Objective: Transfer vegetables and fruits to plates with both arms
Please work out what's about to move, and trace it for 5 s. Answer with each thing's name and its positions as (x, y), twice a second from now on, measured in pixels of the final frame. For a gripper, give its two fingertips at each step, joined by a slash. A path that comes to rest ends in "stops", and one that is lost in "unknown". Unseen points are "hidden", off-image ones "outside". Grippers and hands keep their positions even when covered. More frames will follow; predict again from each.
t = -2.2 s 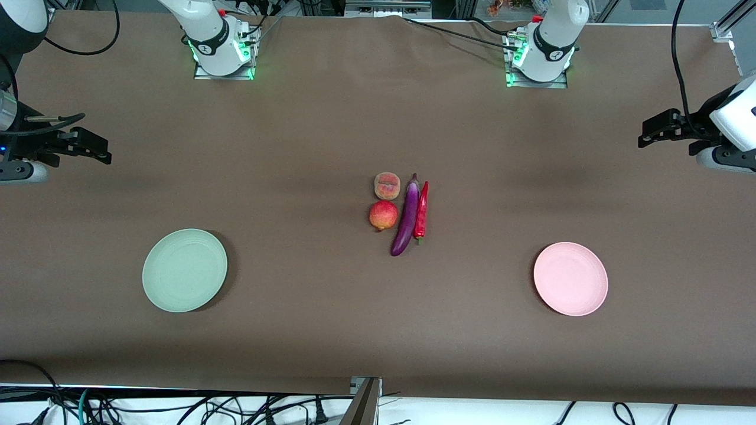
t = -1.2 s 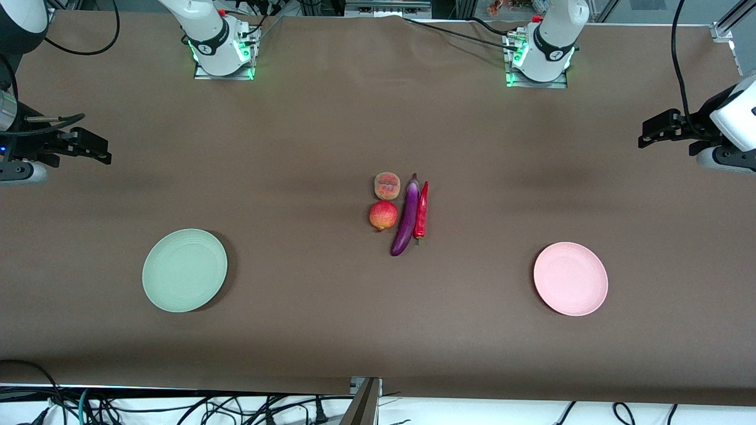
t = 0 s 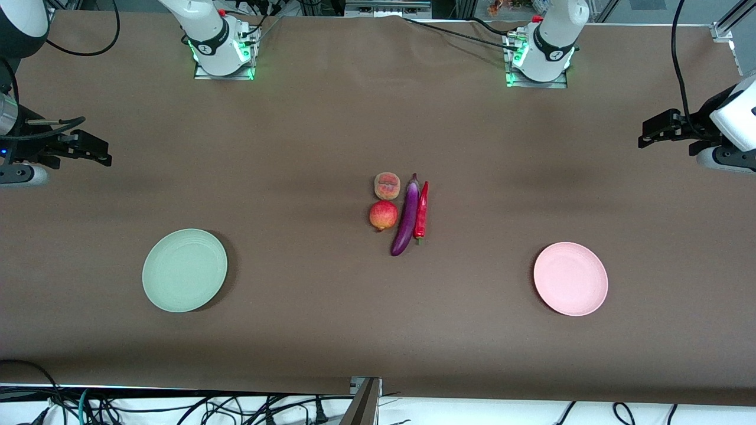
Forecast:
robot's right gripper: (60, 164)/(108, 162) (60, 165)/(108, 163) (69, 169)/(115, 166) (93, 176)/(137, 171) (101, 171)/(145, 165) (159, 182)/(201, 178) (269, 191)/(306, 195) (338, 193)/(371, 200) (372, 188)/(402, 194) stops

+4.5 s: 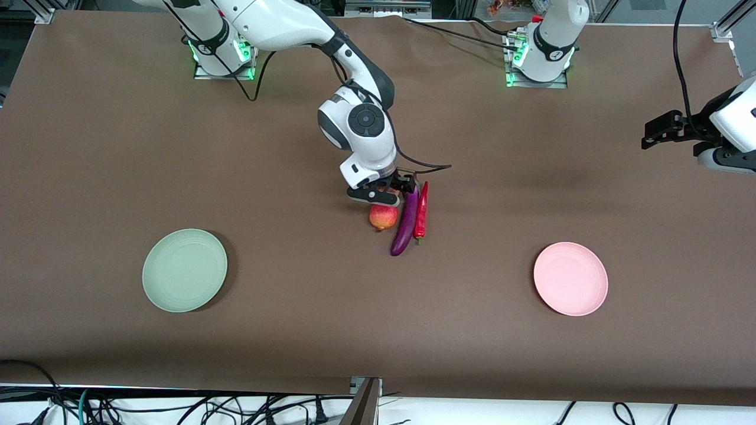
peach: (387, 185) hidden hidden (378, 192) (327, 214) (270, 233) (217, 250) (164, 266) stops
robot's left gripper: (644, 144)/(692, 150) (643, 146)/(692, 152) (637, 135)/(684, 141) (636, 138)/(683, 144) (626, 149)/(671, 155) (615, 156)/(658, 163) (610, 151)/(652, 158) (538, 167)/(578, 171) (466, 202)/(499, 201) (424, 214)/(454, 210) (419, 217)/(444, 214)
robot's right gripper: (373, 189)/(403, 194) (374, 187)/(404, 191) (376, 186)/(402, 188) (368, 193)/(393, 196) (309, 207)/(337, 208) (208, 250)/(237, 245) (151, 262)/(178, 256) (152, 264)/(177, 258) (152, 265)/(177, 259) (146, 271)/(178, 263) (156, 276)/(189, 264)

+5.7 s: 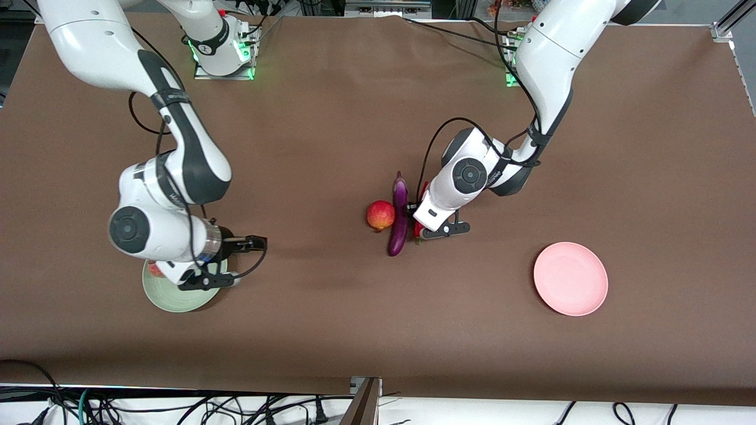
red pomegranate: (380, 214) (380, 214) (380, 214) (380, 214) (380, 215) (380, 215) (350, 226) (275, 246) (197, 263) (199, 269) (200, 269)
red chili pepper: (422, 212) (432, 219) (448, 227) (524, 245) (559, 251) (561, 264) stops
robot's left gripper: (409, 214)/(431, 210) (417, 215)/(425, 215) (437, 229)/(446, 228) (521, 246)/(530, 248) (551, 249)/(560, 251) (553, 250)/(569, 255) (565, 259)/(583, 265) (533, 245)/(551, 249) (473, 227)/(497, 226) (404, 213)/(428, 204) (390, 214)/(414, 203)
robot's right gripper: (229, 251)/(262, 247) (278, 235)/(311, 236) (329, 225)/(360, 229) (359, 214)/(389, 219) (362, 215)/(392, 219) (365, 215)/(393, 218) (349, 225)/(375, 229) (255, 253)/(283, 250) (182, 267)/(210, 259) (184, 273)/(212, 265) (181, 274)/(212, 265)

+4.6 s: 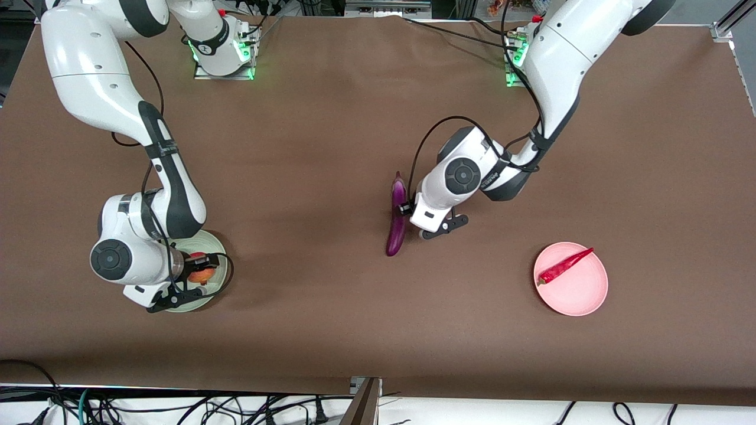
purple eggplant: (398, 216) (399, 217) (407, 223) (415, 229) (496, 242) (545, 250) (547, 248) (551, 249) (558, 257) (565, 265) (572, 269)
robot's left gripper: (401, 212)/(425, 203) (387, 213)/(412, 202) (386, 212)/(408, 204) (402, 218)/(413, 215) (494, 237)/(505, 238) (538, 238)/(549, 242) (547, 239)/(557, 243) (552, 242)/(561, 247) (559, 250)/(568, 256) (568, 258)/(578, 263) (572, 260)/(582, 265)
robot's right gripper: (184, 273)/(212, 265) (180, 274)/(211, 265) (157, 276)/(193, 267) (119, 259)/(161, 248) (89, 204)/(136, 194) (92, 156)/(140, 146) (73, 143)/(123, 136) (70, 131)/(119, 126) (71, 133)/(120, 128) stops

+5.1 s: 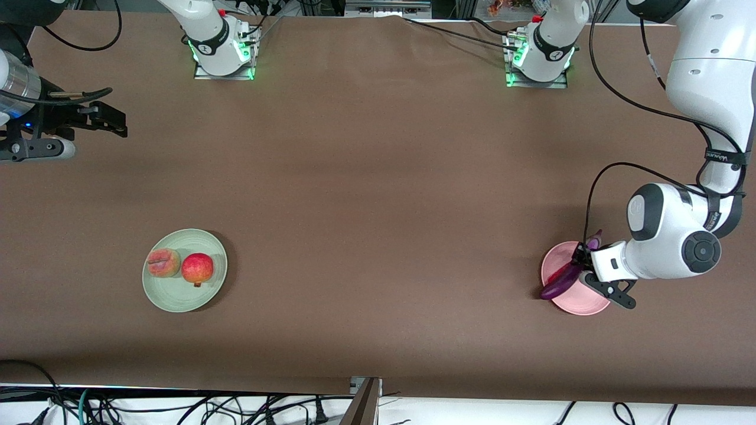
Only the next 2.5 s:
robot's left gripper: (573, 261)/(583, 267) (575, 263)/(586, 270) (574, 257)/(602, 275) (595, 239)/(629, 259) (623, 182)/(669, 200) (627, 159)/(672, 169)

